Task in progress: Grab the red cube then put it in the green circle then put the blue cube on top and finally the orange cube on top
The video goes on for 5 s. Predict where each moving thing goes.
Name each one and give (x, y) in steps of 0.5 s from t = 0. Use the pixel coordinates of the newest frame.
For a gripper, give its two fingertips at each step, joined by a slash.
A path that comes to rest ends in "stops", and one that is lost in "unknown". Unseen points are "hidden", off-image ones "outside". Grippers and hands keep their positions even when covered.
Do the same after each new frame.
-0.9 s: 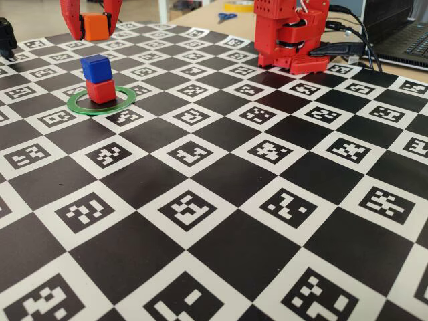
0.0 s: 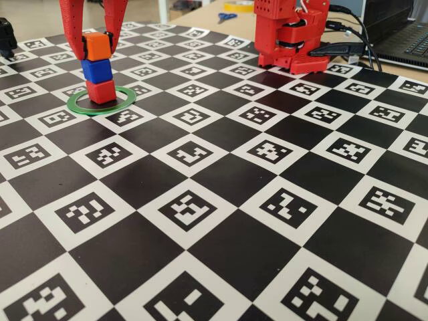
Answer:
red robot gripper: (82, 59)/(112, 54) (81, 59)/(111, 54) (62, 59)/(113, 53) (67, 58)/(121, 50) outside outside (169, 4)/(167, 3) (196, 33)/(193, 32) (218, 65)/(215, 65) (231, 78)/(227, 78) (235, 80)/(231, 80)

